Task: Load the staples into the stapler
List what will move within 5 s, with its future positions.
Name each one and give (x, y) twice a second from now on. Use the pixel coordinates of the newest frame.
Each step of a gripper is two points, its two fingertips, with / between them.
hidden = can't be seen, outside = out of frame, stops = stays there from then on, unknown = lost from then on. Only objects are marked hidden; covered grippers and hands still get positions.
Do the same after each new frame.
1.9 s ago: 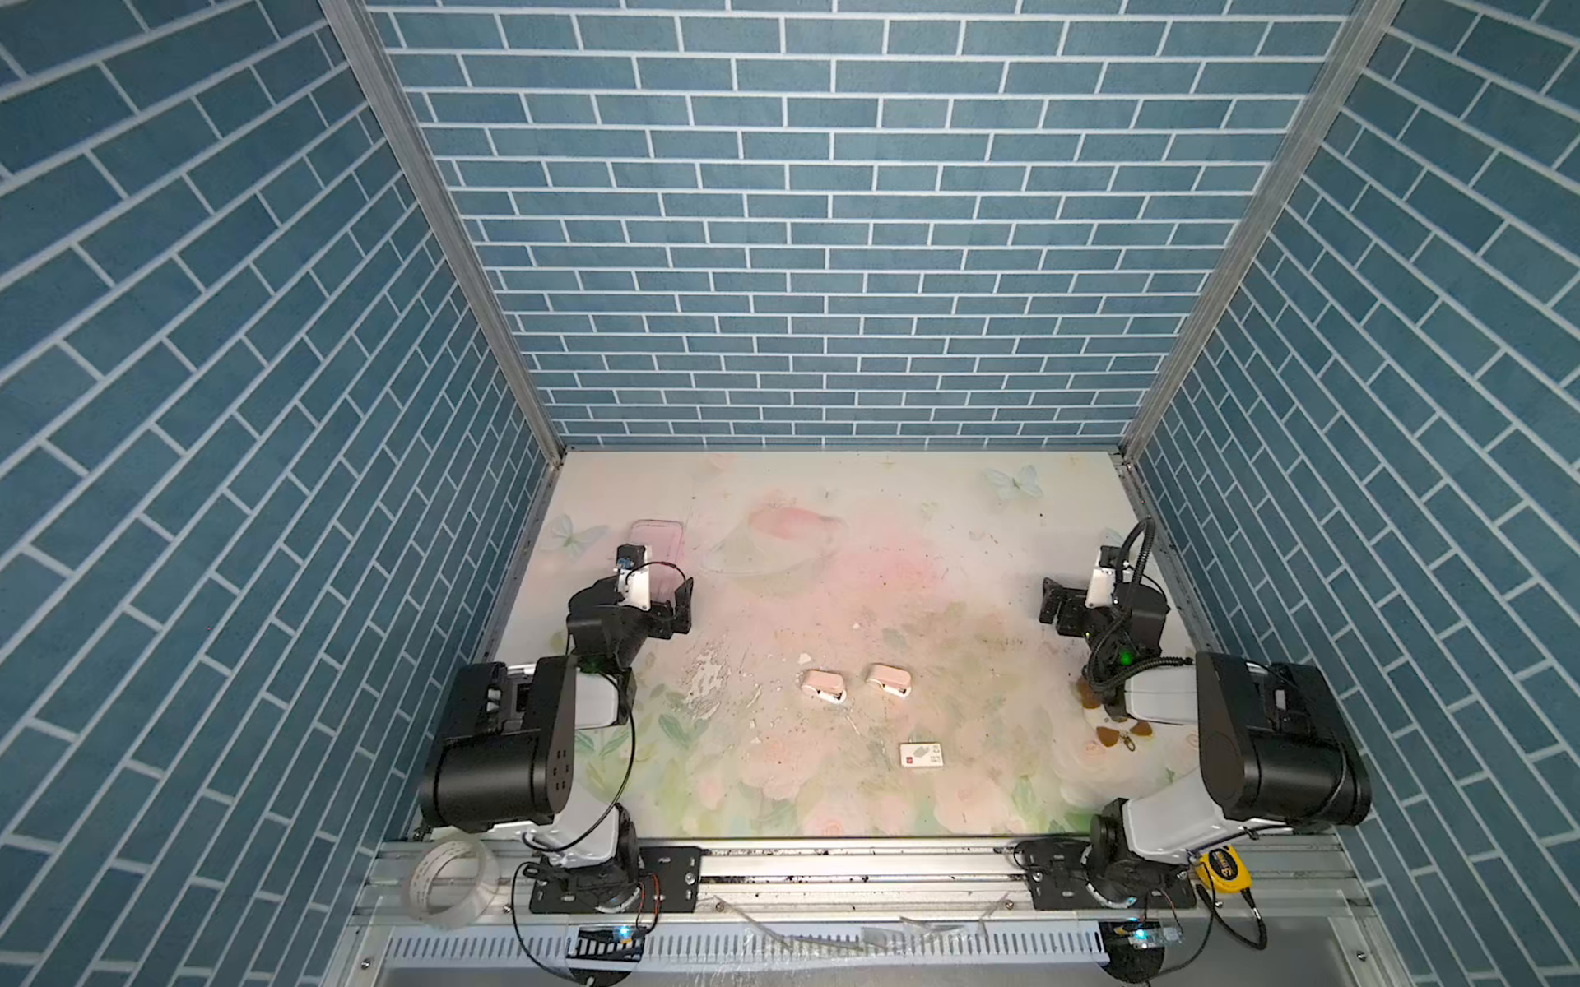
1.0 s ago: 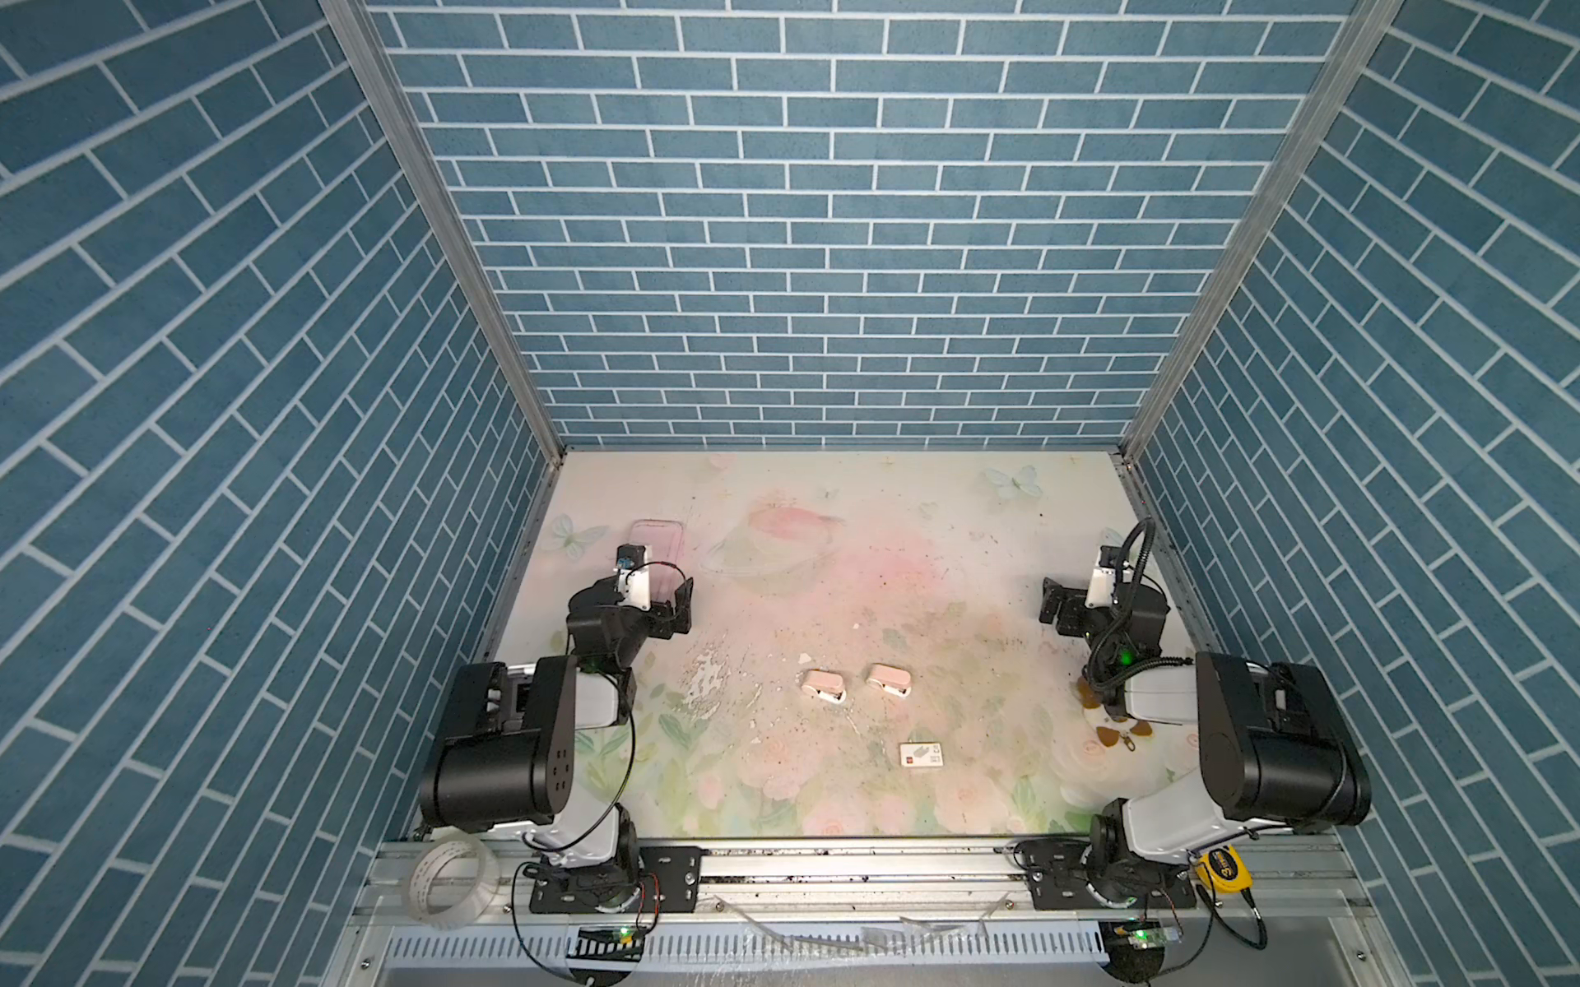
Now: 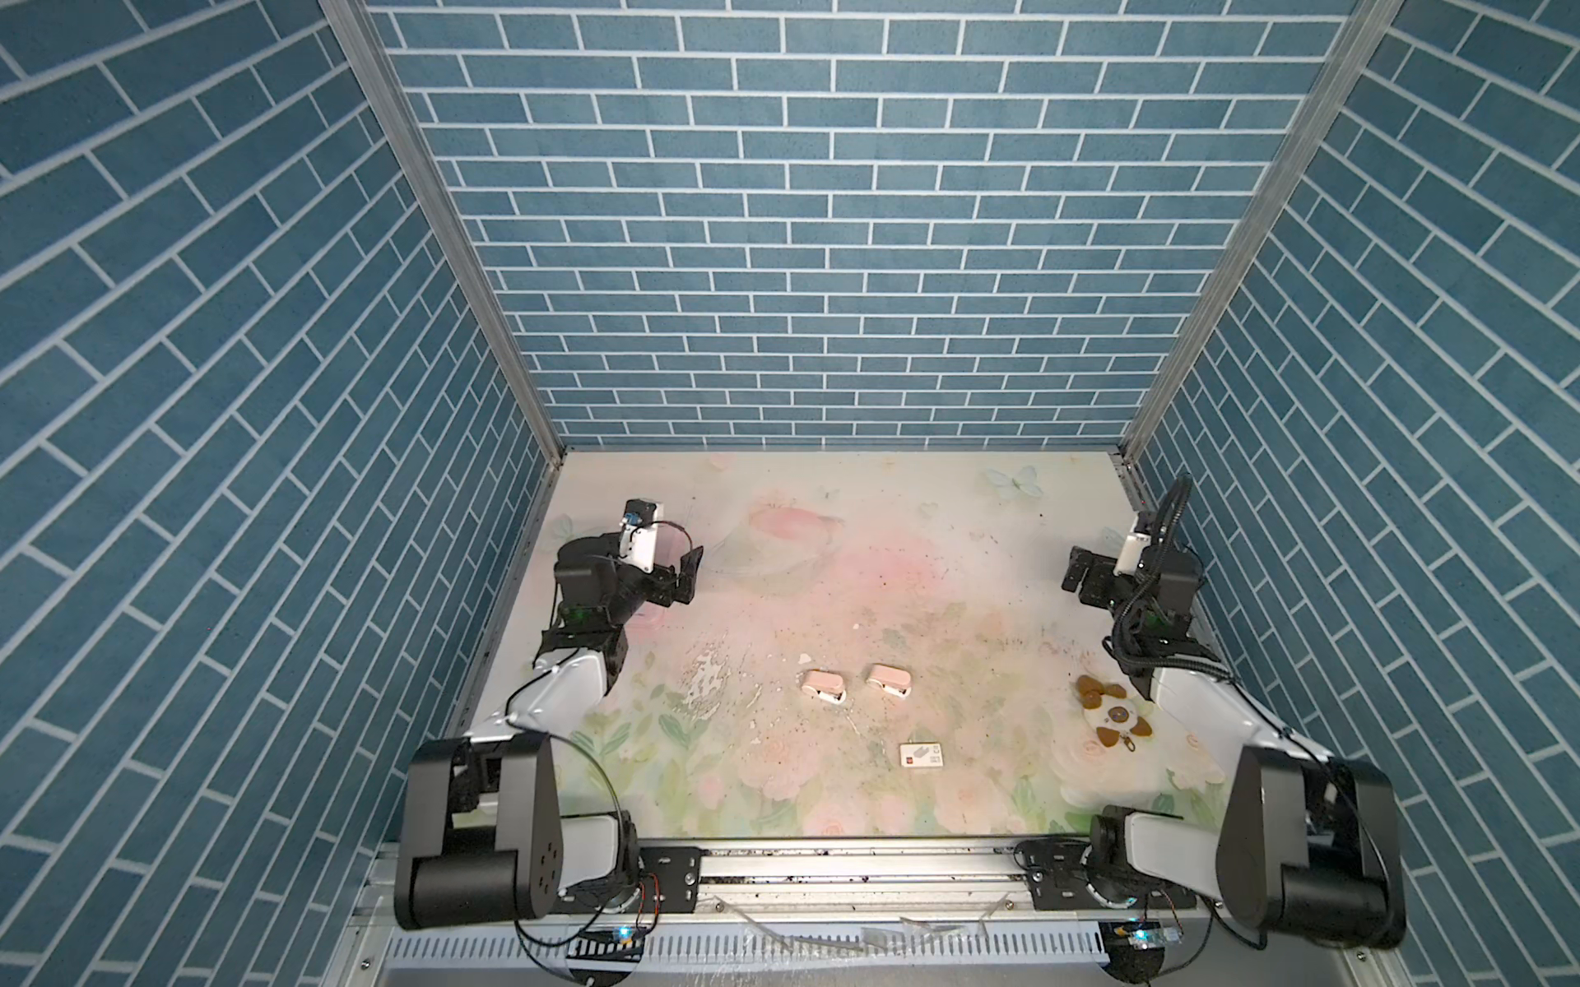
robot's left gripper: (643, 532)/(700, 550) (770, 604)/(799, 660) (869, 700)/(878, 762) (893, 730)/(898, 781) (905, 728)/(911, 775) (905, 738)/(911, 780) (910, 742)/(915, 776) (918, 749)/(921, 771) stops
robot's right gripper: (1074, 550)/(1134, 564) (1042, 610)/(1082, 634) (1002, 682)/(1025, 706) (981, 704)/(999, 727) (976, 712)/(991, 733) (963, 724)/(976, 742) (955, 737)/(967, 752) (945, 741)/(957, 755) (943, 748)/(955, 761) stops

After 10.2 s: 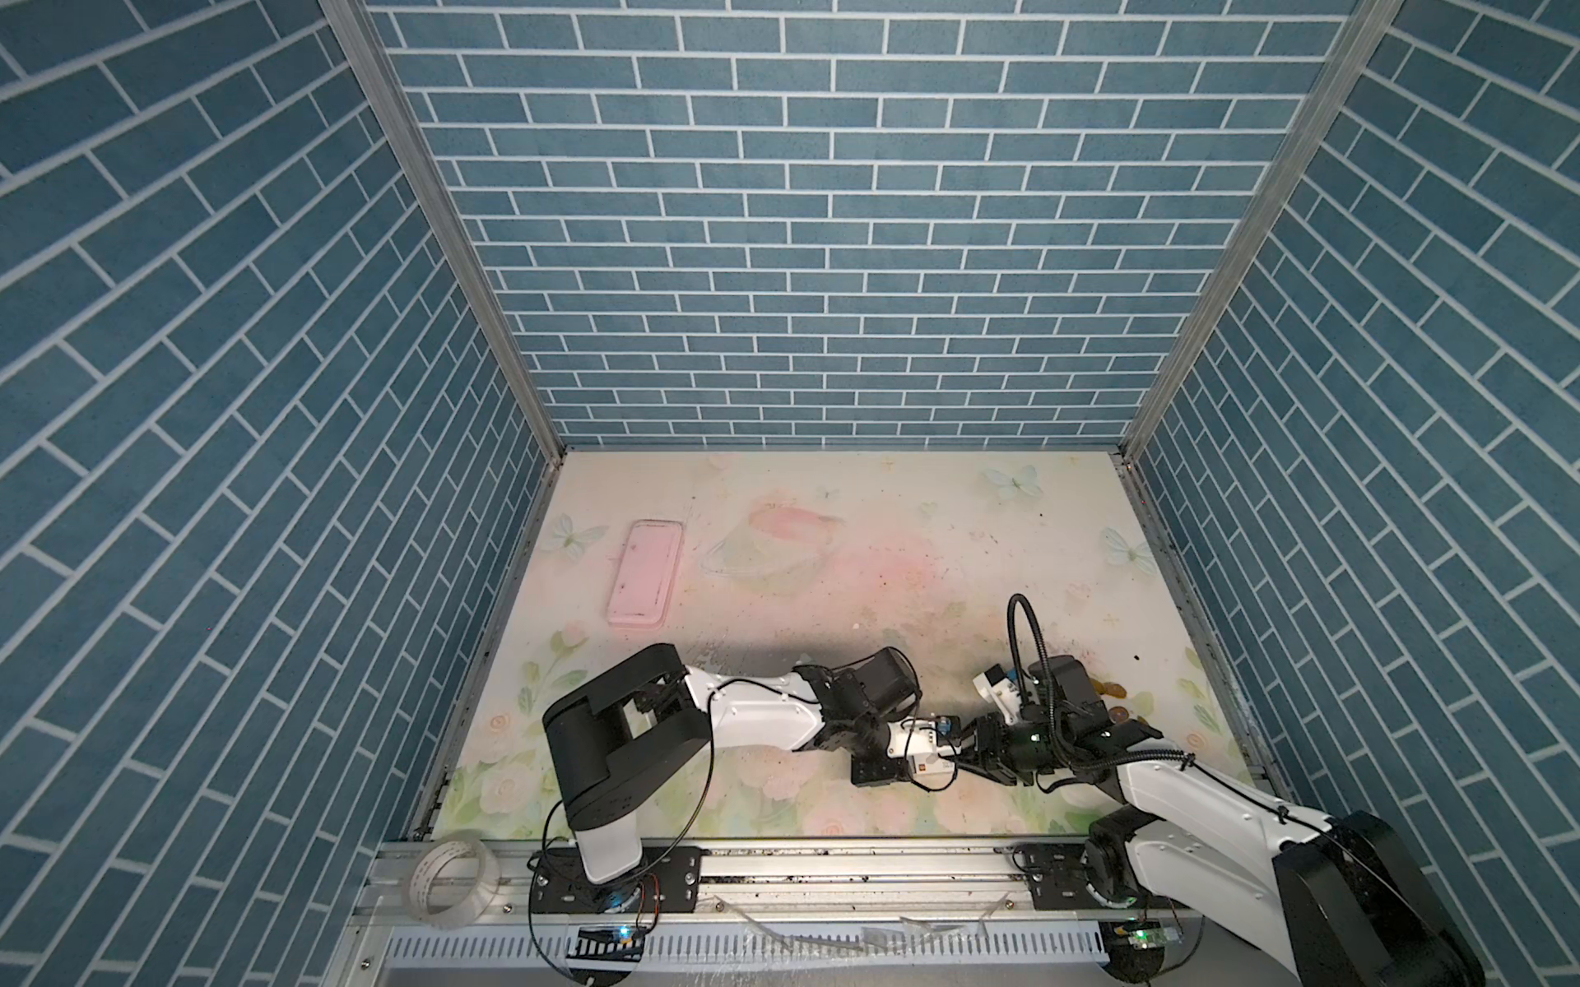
inner tray of staples: (923, 762) (923, 762) (923, 762) (920, 762) (914, 761) (905, 761) (897, 762) stops
robot's left gripper: (907, 753)/(908, 779) (907, 754)/(908, 778) (907, 756)/(908, 776) (907, 755)/(907, 775) (897, 753)/(897, 772) (886, 753)/(886, 772) (877, 753)/(877, 774) (874, 744)/(875, 783) (878, 703)/(877, 749) (830, 664)/(829, 708) (838, 664)/(833, 706)
robot's right gripper: (939, 753)/(950, 761) (942, 761)/(950, 766) (946, 761)/(948, 763) (947, 760)/(947, 760) (950, 758)/(950, 758) (954, 759)/(954, 759) (965, 756)/(965, 757) (964, 747)/(974, 753) (979, 723)/(991, 729) (972, 709)/(985, 715) (975, 704)/(991, 711)

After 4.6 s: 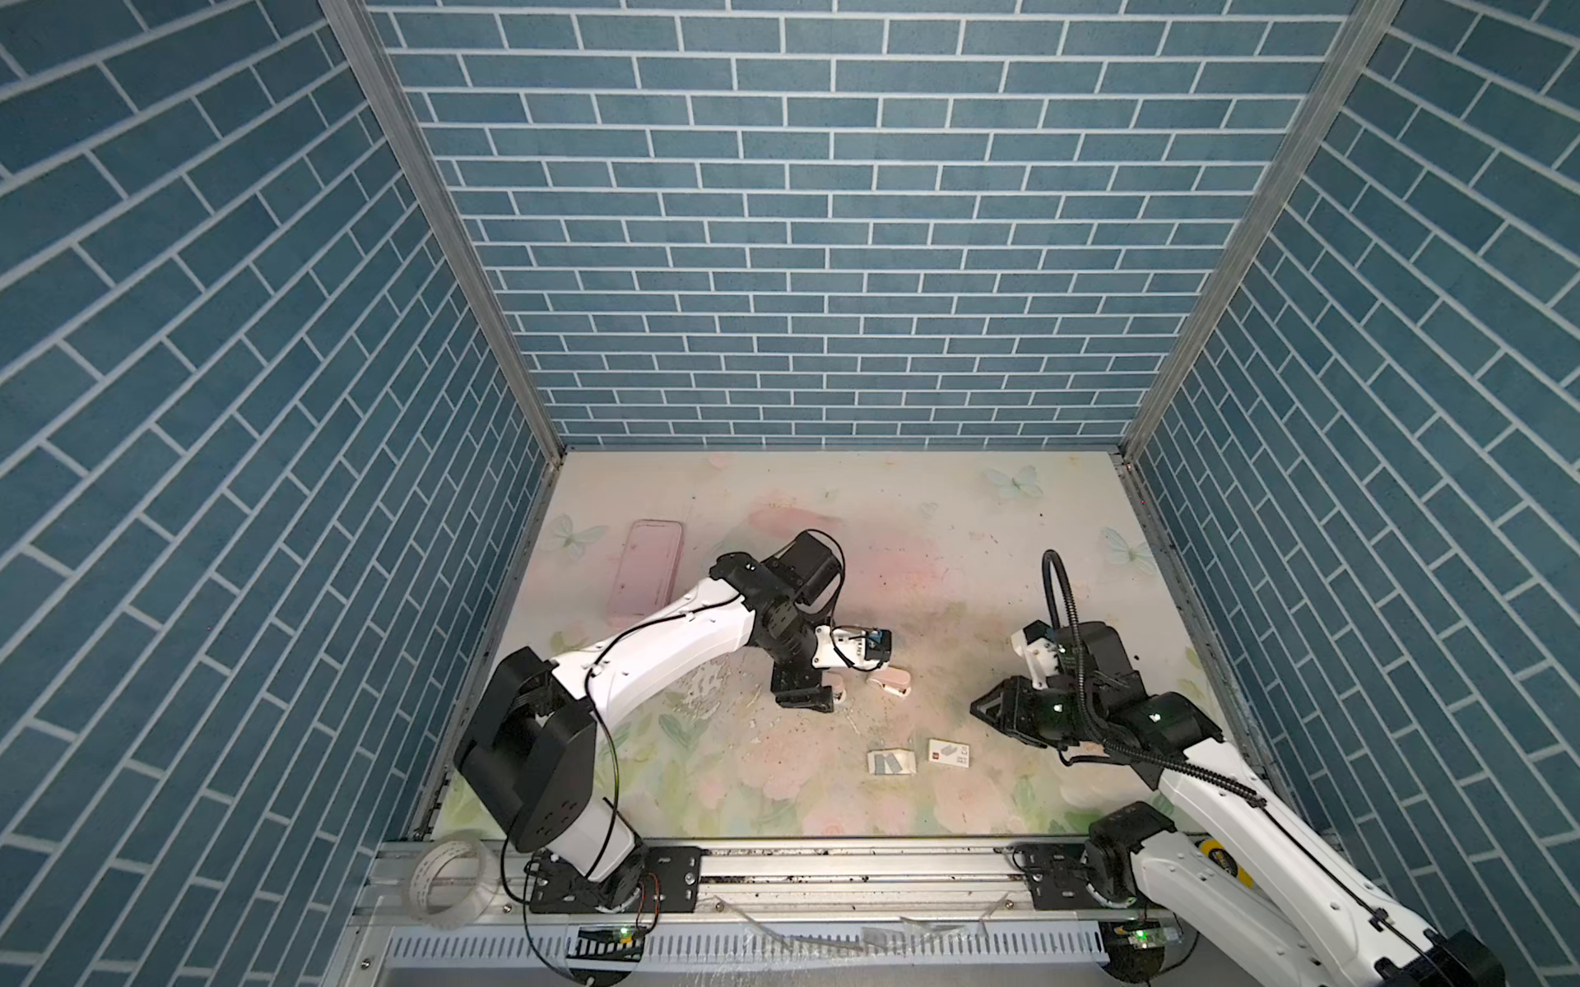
robot's left gripper: (831, 664)/(828, 709) (839, 662)/(835, 703) (840, 666)/(835, 703) (837, 677)/(832, 706) (839, 678)/(835, 700) (835, 682)/(831, 703) (835, 680)/(832, 699) (835, 682)/(832, 697) (833, 684)/(831, 698) (836, 678)/(834, 692) (854, 654)/(853, 668)
robot's right gripper: (972, 708)/(985, 714) (976, 703)/(991, 710) (971, 704)/(986, 710) (970, 693)/(984, 699) (972, 691)/(985, 696) (972, 691)/(985, 696) (973, 691)/(985, 696) (972, 691)/(984, 696) (973, 692)/(984, 697) (960, 682)/(971, 686) (918, 671)/(928, 676)

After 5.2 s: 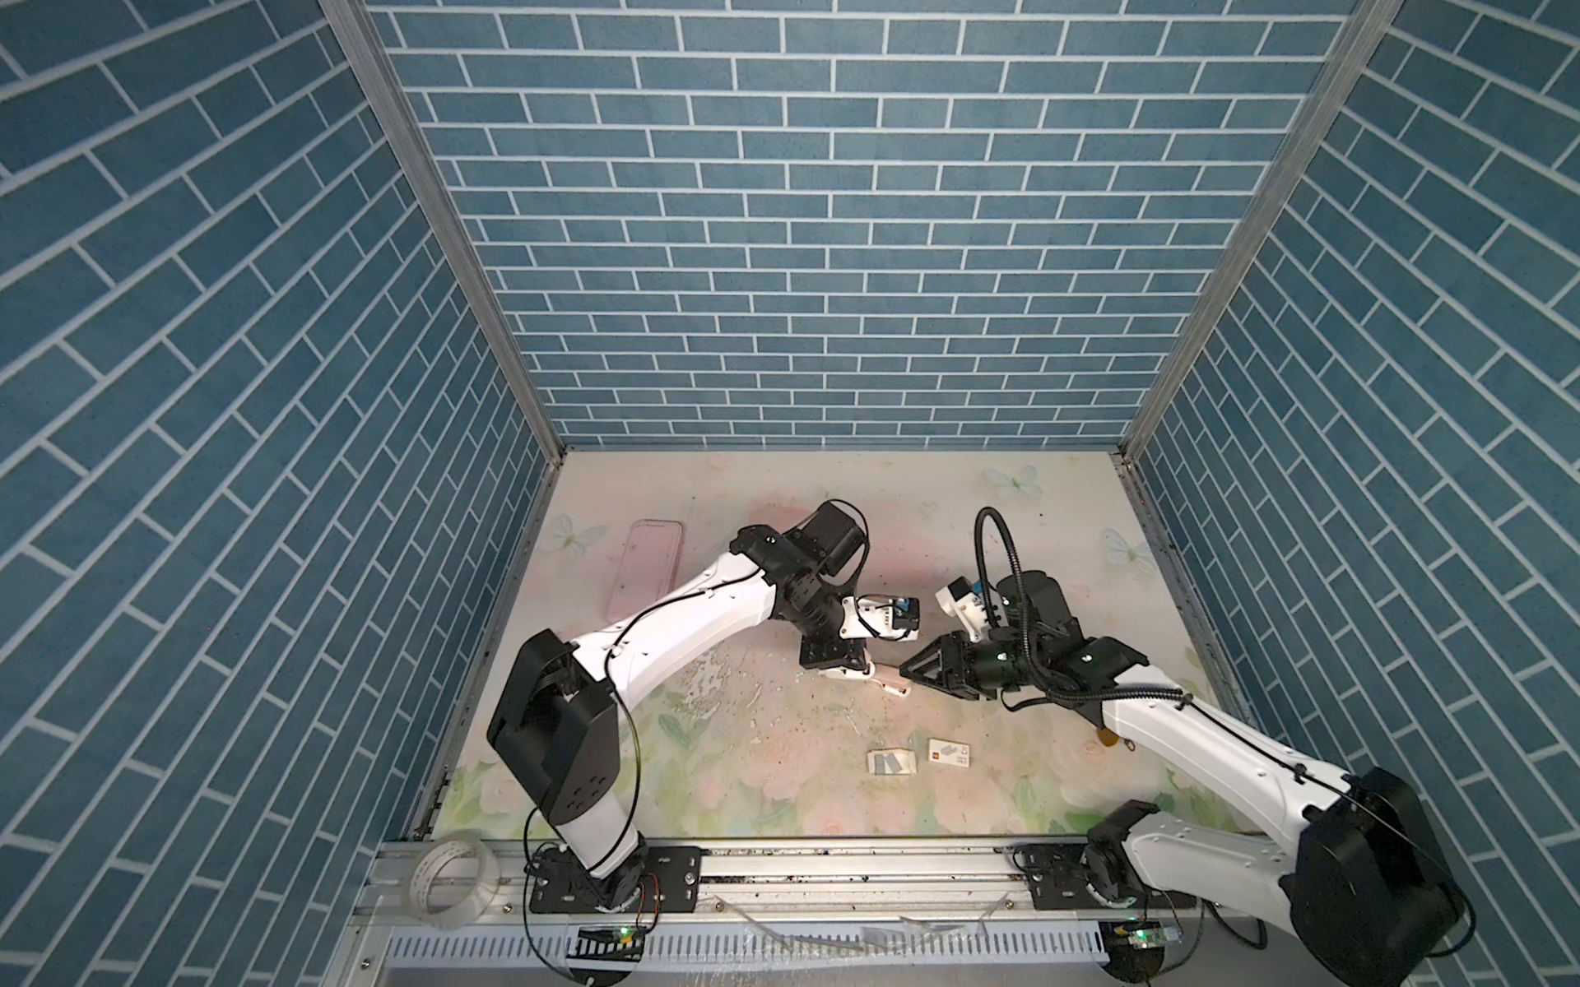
small pink stapler: (849, 666) (856, 662) (854, 659) (857, 651) (864, 651) (859, 655) (849, 656) (846, 640) (858, 639) (872, 642) (878, 640)
robot's left gripper: (862, 652)/(861, 667) (871, 649)/(870, 664) (874, 644)/(873, 660) (882, 633)/(882, 649) (890, 629)/(891, 645) (905, 622)/(907, 638) (876, 643)/(877, 658) (857, 621)/(860, 635) (884, 603)/(886, 613) (894, 606)/(895, 613) (899, 603)/(900, 610)
robot's right gripper: (901, 671)/(911, 676) (882, 660)/(890, 664) (878, 663)/(883, 665) (873, 657)/(877, 659) (861, 658)/(865, 660) (856, 656)/(861, 659) (882, 654)/(891, 657) (892, 656)/(907, 660) (875, 649)/(889, 646) (866, 642)/(877, 636) (861, 639)/(867, 634)

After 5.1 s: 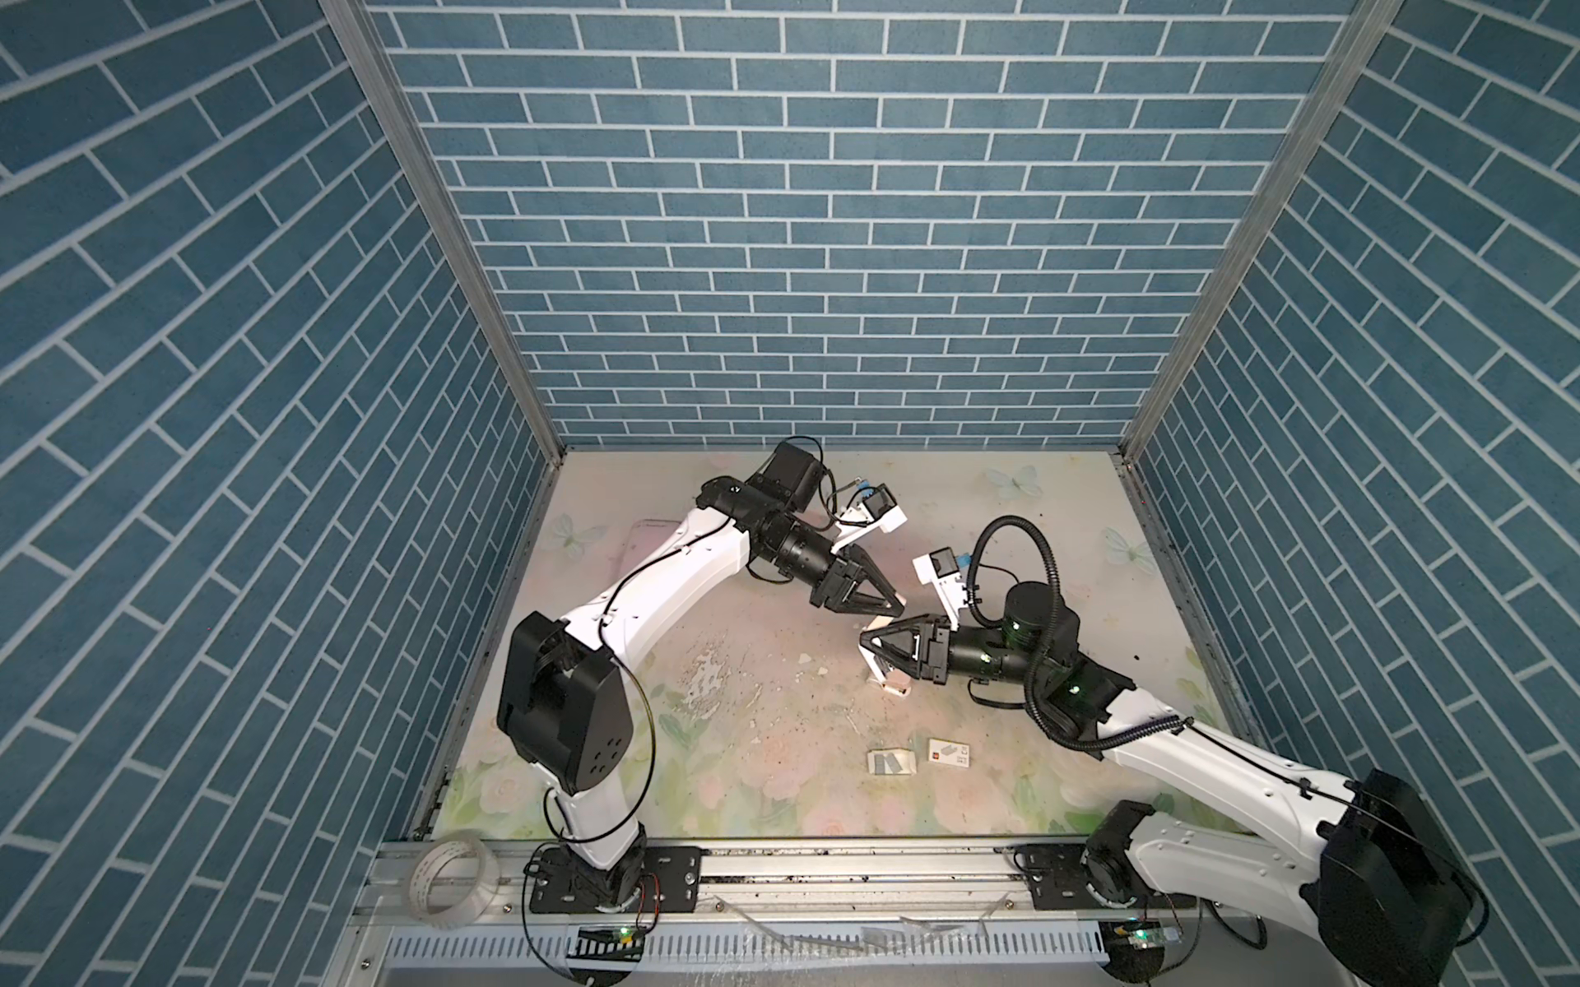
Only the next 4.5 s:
small pink stapler: (879, 639) (879, 634) (881, 634) (881, 638) (896, 631) (939, 621) (966, 631) (968, 642) (960, 639) (951, 649)
robot's left gripper: (899, 603)/(901, 609) (902, 599)/(903, 605) (905, 597)/(905, 602) (900, 595)/(902, 608) (866, 564)/(870, 582) (809, 558)/(820, 583) (796, 581)/(808, 606) (790, 589)/(802, 615) (790, 594)/(801, 621) (788, 601)/(799, 628)
robot's right gripper: (861, 639)/(866, 635) (862, 634)/(866, 630) (860, 632)/(863, 627) (861, 635)/(865, 632) (872, 639)/(879, 637) (922, 619)/(934, 620) (950, 634)/(965, 634) (951, 641)/(966, 640) (944, 637)/(958, 636) (927, 643)/(949, 640)

